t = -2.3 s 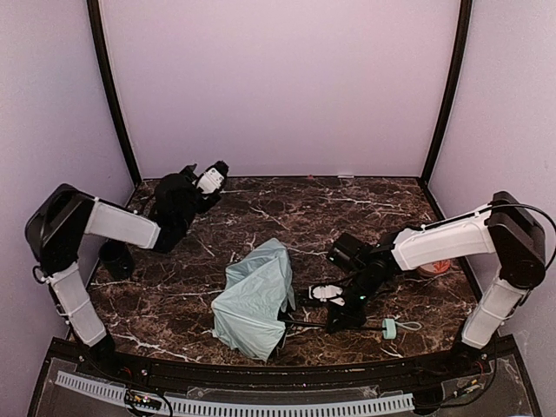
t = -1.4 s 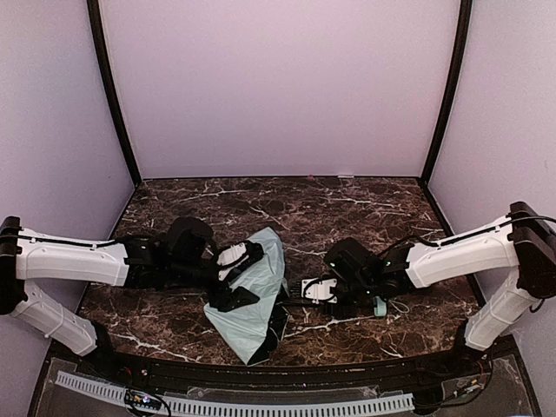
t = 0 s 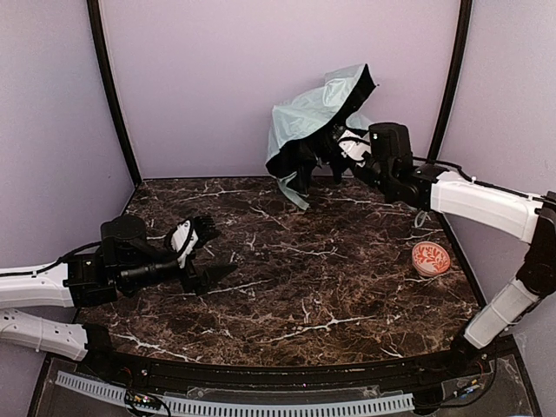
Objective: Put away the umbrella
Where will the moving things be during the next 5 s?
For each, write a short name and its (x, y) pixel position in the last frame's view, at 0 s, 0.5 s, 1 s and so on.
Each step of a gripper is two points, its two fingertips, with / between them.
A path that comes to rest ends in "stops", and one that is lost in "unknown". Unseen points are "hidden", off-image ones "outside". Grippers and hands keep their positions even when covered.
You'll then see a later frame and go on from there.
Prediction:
mint green folding umbrella: (323, 136) (278, 225) (260, 293) (260, 296) (260, 297) (260, 297) (261, 295) (262, 296) (262, 293) (264, 290) (269, 283)
left gripper: (215, 227)/(235, 268) (216, 231)/(236, 273) (228, 248)/(239, 291) (217, 242)/(233, 280) (216, 241)/(231, 282) (219, 243)/(232, 288) (232, 262)/(244, 307) (252, 279)/(249, 317) (260, 289)/(253, 326) (268, 333)/(243, 353) (268, 327)/(255, 339)
right gripper: (333, 133)/(338, 165) (293, 244)/(308, 260) (292, 297)/(304, 315) (311, 233)/(298, 278) (288, 224)/(278, 278) (269, 223)/(263, 278) (272, 199)/(256, 250) (261, 198)/(249, 245) (256, 224)/(258, 260) (255, 224)/(258, 260) (257, 215)/(255, 257)

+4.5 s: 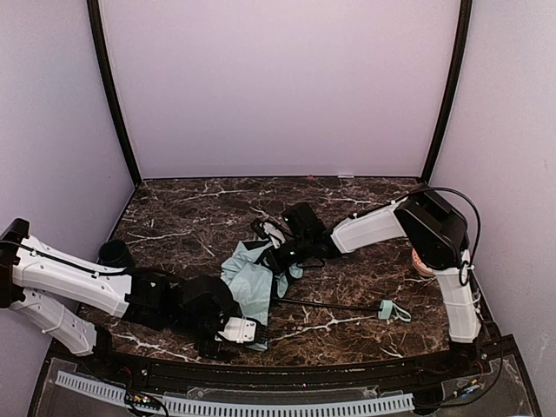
mint green folding umbrella: (264, 291) (269, 283) (280, 291) (283, 294) (281, 292) (278, 290) (279, 285) (281, 259) (281, 225) (284, 230) (301, 193)
left gripper: (268, 334)/(242, 354) (268, 328)/(254, 340) (280, 338)/(265, 346) (283, 342)/(267, 348) (280, 341)/(265, 348) (277, 340)/(262, 347) (274, 334)/(259, 343) (277, 320)/(266, 327) (287, 285)/(278, 293) (291, 302)/(278, 312) (273, 322)/(258, 310)
right gripper: (255, 224)/(258, 261) (257, 216)/(255, 257) (285, 181)/(274, 231) (313, 215)/(313, 268) (313, 243)/(322, 293) (306, 262)/(320, 309) (300, 275)/(320, 317) (306, 243)/(326, 288) (313, 198)/(330, 250) (317, 201)/(336, 248) (334, 169)/(349, 213)

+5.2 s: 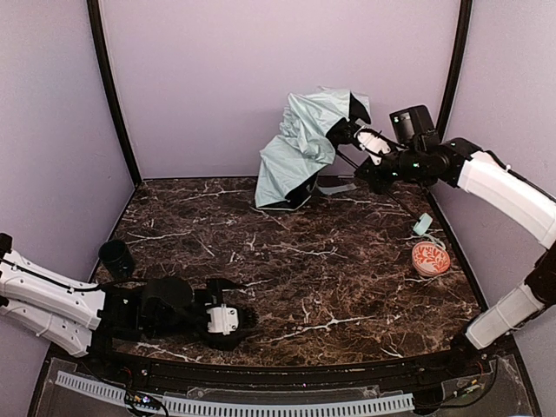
mint green folding umbrella: (315, 149) (278, 215) (274, 295) stops
left gripper: (256, 318)/(244, 286) (242, 304)/(232, 275) (250, 318)/(241, 345) (243, 281)/(244, 314) (246, 258)/(247, 297) (257, 267)/(253, 284) (259, 265)/(256, 285) (249, 263)/(252, 299) (262, 302)/(258, 329) (283, 317)/(268, 330) (267, 291)/(262, 313)
right gripper: (346, 130)/(356, 174) (328, 179)/(338, 222) (304, 270)/(328, 310) (303, 252)/(322, 299) (298, 198)/(287, 254) (296, 202)/(285, 251) (313, 172)/(297, 223) (315, 244)/(299, 300) (301, 257)/(293, 312) (298, 251)/(293, 304) (305, 244)/(300, 298)

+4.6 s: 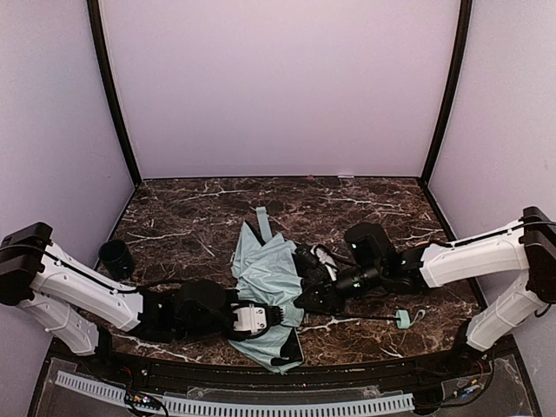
mint green folding umbrella: (275, 297) (276, 297) (277, 297) (277, 297) (277, 297) (277, 297) (277, 297) (277, 298) (282, 295) (284, 292) (285, 286)
left gripper: (282, 315)/(268, 328) (265, 287)/(261, 310) (247, 258)/(254, 292) (229, 230)/(248, 274) (241, 214)/(253, 256) (254, 208)/(259, 246) (258, 218)/(263, 251) (259, 223)/(264, 256) (252, 233)/(258, 270) (252, 237)/(256, 268) (251, 240)/(254, 269)
right gripper: (301, 250)/(295, 302) (306, 243)/(301, 297) (311, 236)/(306, 293) (316, 229)/(312, 288) (295, 197)/(287, 248) (279, 185)/(270, 232) (269, 189)/(259, 237) (271, 189)/(263, 236) (293, 171)/(276, 225) (309, 178)/(288, 228) (325, 187)/(307, 234)

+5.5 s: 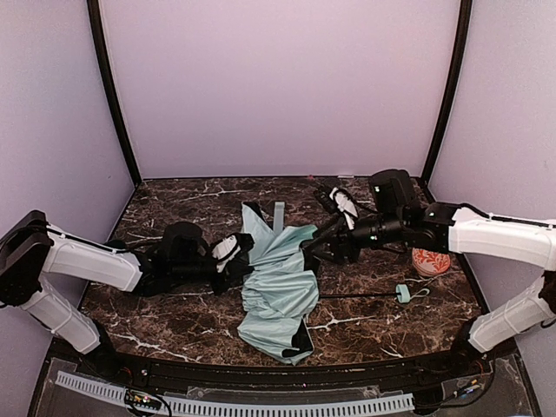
mint green folding umbrella: (285, 285) (284, 288) (282, 288) (281, 288) (278, 288) (274, 288) (277, 288) (278, 287) (279, 282) (279, 277) (280, 276)
left gripper: (252, 241)/(254, 269) (238, 217)/(250, 256) (271, 259)/(266, 290) (263, 262)/(256, 281) (255, 244)/(252, 271) (258, 238)/(249, 271) (263, 241)/(253, 274) (264, 241)/(269, 282) (269, 238)/(269, 274) (273, 236)/(268, 266) (274, 237)/(264, 265)
right gripper: (319, 192)/(304, 248) (318, 239)/(312, 294) (303, 241)/(300, 291) (303, 211)/(293, 266) (310, 211)/(297, 267) (284, 227)/(277, 276) (275, 230)/(268, 277) (275, 231)/(268, 277) (276, 233)/(277, 274) (277, 235)/(286, 271) (284, 234)/(292, 270)

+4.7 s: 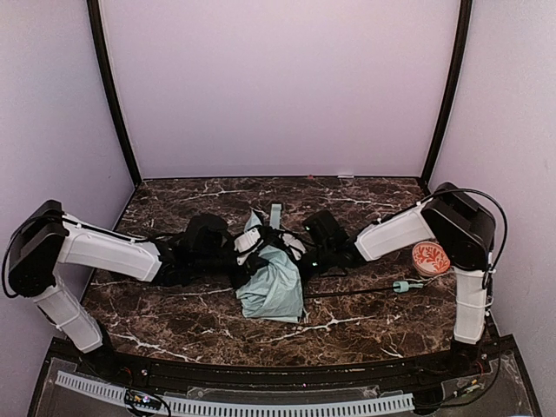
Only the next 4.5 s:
left gripper: (275, 235)/(268, 262) (274, 239)/(261, 268) (272, 241)/(258, 271) (266, 232)/(260, 262) (260, 222)/(262, 252) (265, 221)/(263, 251) (266, 231)/(258, 262) (266, 237)/(255, 268) (257, 216)/(260, 255) (260, 209)/(265, 250)
right gripper: (277, 236)/(290, 269) (289, 232)/(294, 270) (297, 223)/(293, 268) (303, 209)/(294, 256) (304, 212)/(297, 256) (293, 235)/(295, 278) (301, 228)/(301, 274) (286, 222)/(280, 271) (275, 235)/(267, 282) (274, 236)/(267, 282)

